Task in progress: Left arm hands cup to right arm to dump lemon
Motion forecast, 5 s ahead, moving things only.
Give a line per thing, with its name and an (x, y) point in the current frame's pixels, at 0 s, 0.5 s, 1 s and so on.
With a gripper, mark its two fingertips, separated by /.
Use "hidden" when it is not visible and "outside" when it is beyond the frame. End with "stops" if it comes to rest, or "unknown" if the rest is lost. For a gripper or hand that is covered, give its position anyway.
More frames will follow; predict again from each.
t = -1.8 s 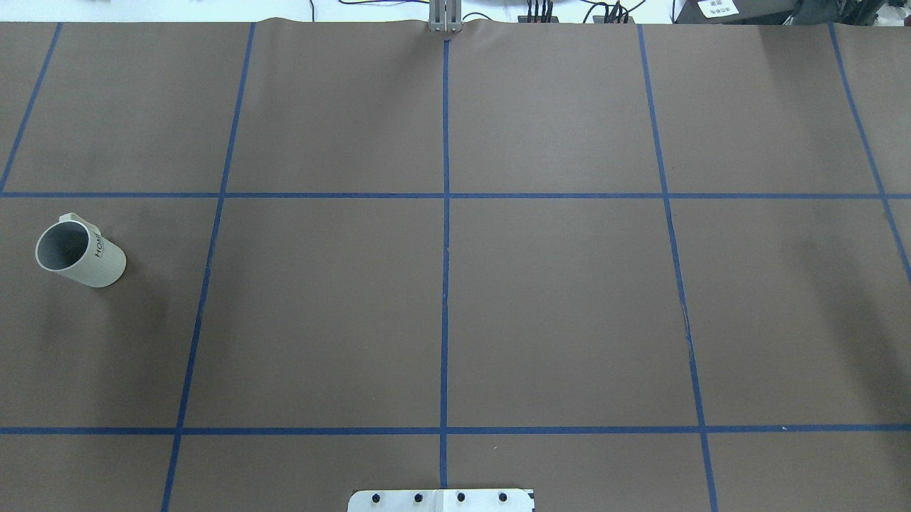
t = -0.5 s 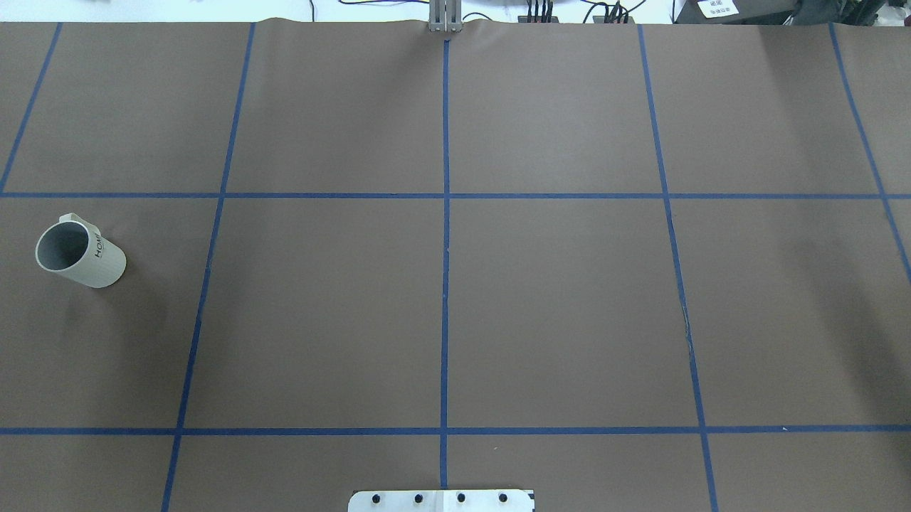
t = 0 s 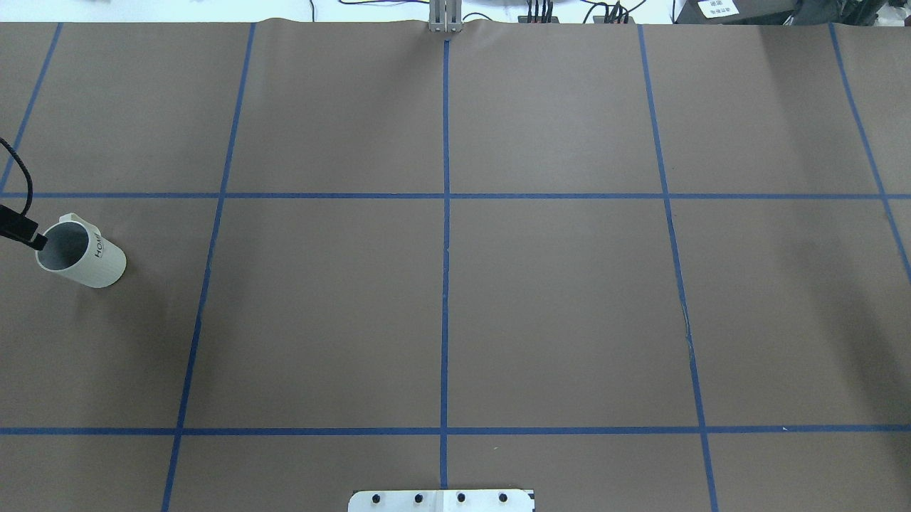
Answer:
white mug: (81, 252) (98, 243) (116, 234) (158, 217) (269, 176) (373, 141) (442, 125) (452, 123) (456, 137) (460, 153) (468, 174)
robot's left gripper: outside/(42, 245) (11, 252)/(59, 260) (60, 242)/(75, 243) (122, 210)/(124, 209) (219, 172)/(221, 171) (349, 147)/(352, 146) (418, 131)/(420, 130) (425, 129)/(428, 128) (425, 132)/(427, 131) (430, 151)/(432, 150) (442, 178)/(444, 177)
robot's right gripper: outside outside outside outside outside (781, 179)/(829, 162) (648, 181)/(693, 163) (562, 195)/(610, 173) (497, 236)/(550, 213) (472, 244)/(526, 223) (468, 239)/(523, 219)

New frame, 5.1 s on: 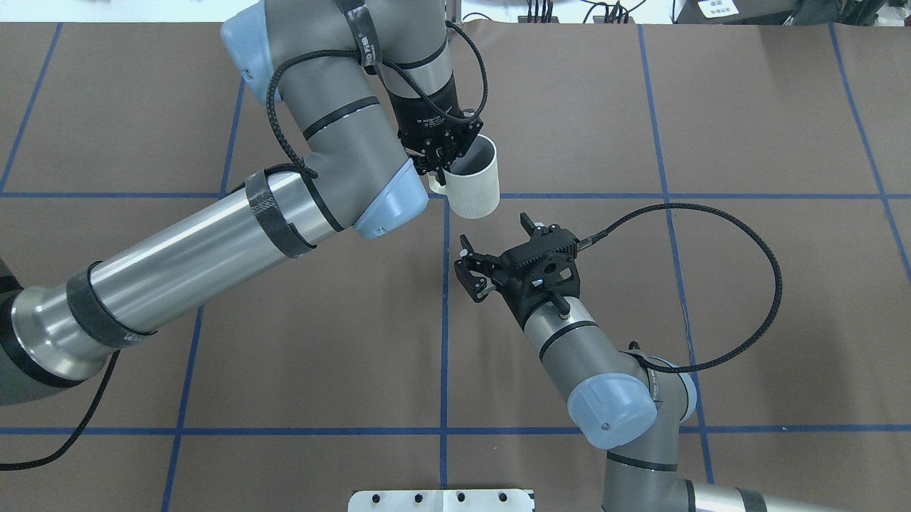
white mug: (470, 176) (479, 190) (487, 201) (491, 208) (496, 216) (498, 219) (498, 219) (500, 212) (516, 198) (628, 180) (770, 188)
robot's left gripper: (443, 180)/(446, 179) (455, 201)/(457, 200) (460, 205)/(463, 204) (463, 215)/(466, 214) (469, 224)/(471, 223) (471, 228)/(474, 227) (472, 229)/(475, 228) (455, 216)/(494, 200) (412, 171)/(474, 142) (396, 173)/(455, 146) (392, 173)/(451, 147)
robot's right gripper: (468, 238)/(523, 218) (472, 234)/(527, 215) (472, 234)/(527, 214) (473, 231)/(527, 211) (473, 229)/(528, 210) (472, 229)/(526, 210) (473, 229)/(523, 211) (475, 226)/(524, 209) (520, 202)/(569, 188) (628, 185)/(676, 174) (762, 197)/(809, 192)

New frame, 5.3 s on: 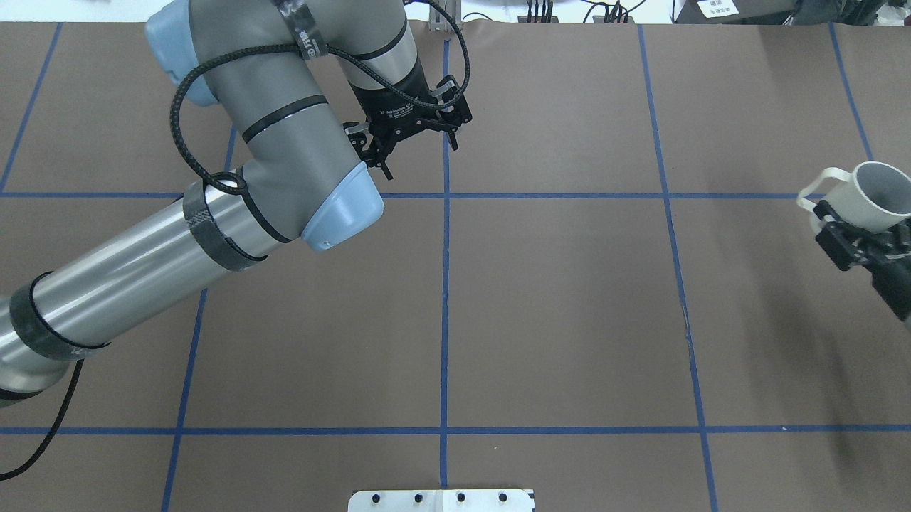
white mug: (865, 199) hidden hidden hidden hidden hidden hidden hidden hidden hidden (849, 89)
robot's left gripper: (392, 174)/(451, 147) (392, 175)/(451, 148) (393, 179)/(451, 153) (395, 182)/(454, 158) (395, 178)/(454, 153) (392, 161)/(451, 136) (386, 139)/(446, 114) (382, 118)/(444, 93) (382, 116)/(444, 91) (380, 114)/(442, 92) (365, 93)/(427, 73)
robot's right gripper: (868, 212)/outside outside outside outside outside outside outside outside outside outside (852, 46)/(845, 88)

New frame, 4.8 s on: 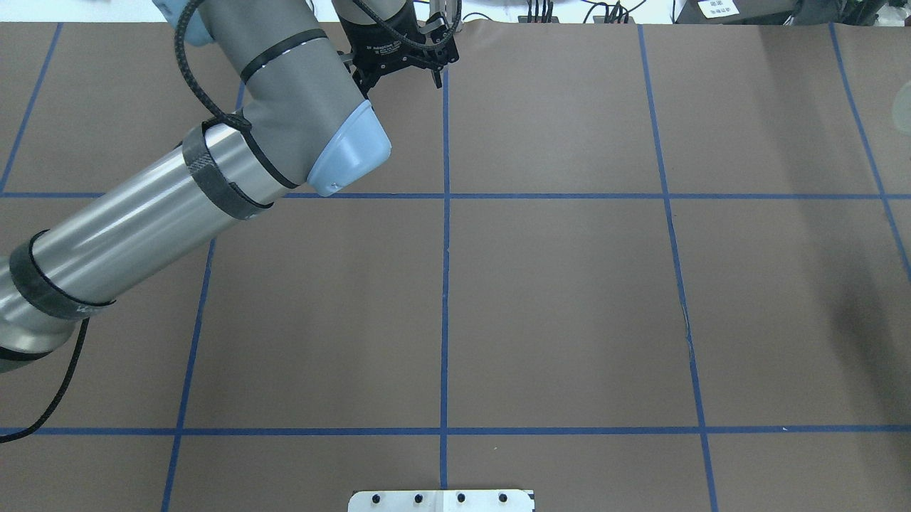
white mug: (905, 107) (776, 68) (616, 102) (550, 127) (505, 147) stops
robot's left gripper: (373, 105)/(434, 84) (366, 89)/(427, 70) (405, 84)/(467, 63) (424, 106)/(487, 84) (437, 134)/(499, 111) (451, 155)/(500, 137) (458, 158)/(494, 145) (460, 159)/(490, 148) (465, 157)/(486, 150) (468, 156)/(484, 151) (474, 154)/(476, 153)
robot's right gripper: outside (746, 53)/(766, 80) (577, 107)/(620, 114) (494, 145)/(544, 146) (474, 153)/(526, 153) stops

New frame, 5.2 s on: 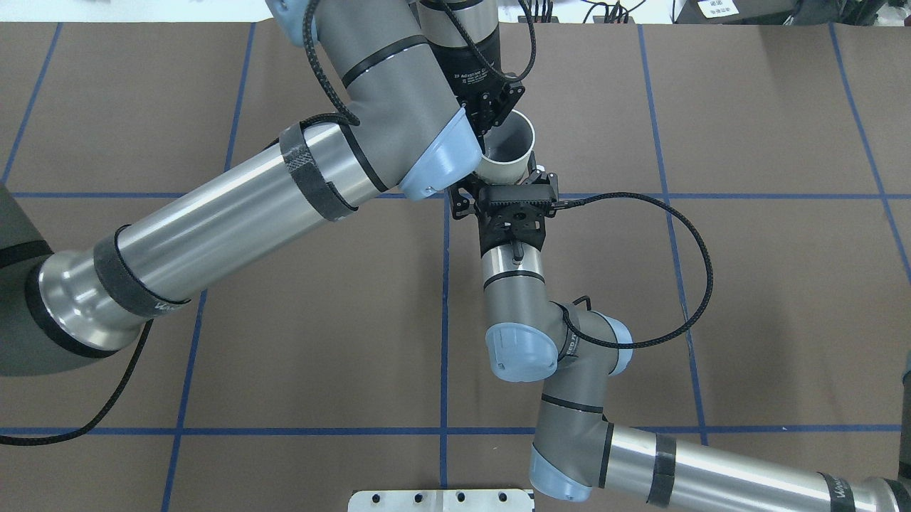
white mug: (503, 148) (499, 123) (433, 102) (287, 134) (153, 174) (96, 210) (68, 242) (60, 250) stops
robot's left gripper: (476, 152)/(478, 152) (474, 124)/(477, 123) (408, 98)/(410, 97) (258, 134)/(260, 134) (108, 165)/(110, 165) (37, 218)/(39, 219) (21, 236)/(30, 238) outside/(45, 220) outside outside outside
robot's right gripper: (474, 156)/(531, 156) (483, 174)/(540, 172) (491, 176)/(545, 171) (556, 126)/(608, 115) (684, 96)/(733, 89) (779, 105)/(827, 98) (788, 112)/(835, 107) (830, 124)/(876, 123) (895, 140)/outside outside outside

